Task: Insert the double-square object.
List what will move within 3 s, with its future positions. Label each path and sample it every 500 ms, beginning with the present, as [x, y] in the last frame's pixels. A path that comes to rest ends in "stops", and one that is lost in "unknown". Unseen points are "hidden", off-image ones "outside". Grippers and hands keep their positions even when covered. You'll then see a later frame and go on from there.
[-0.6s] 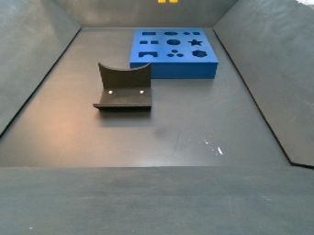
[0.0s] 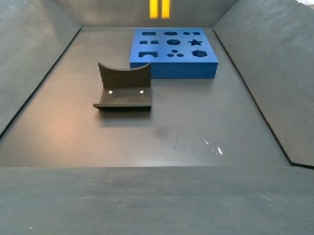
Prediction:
yellow double-square peg: [159, 7] [152, 10] [145, 13] [144, 16] [148, 17] [148, 21] [149, 26]

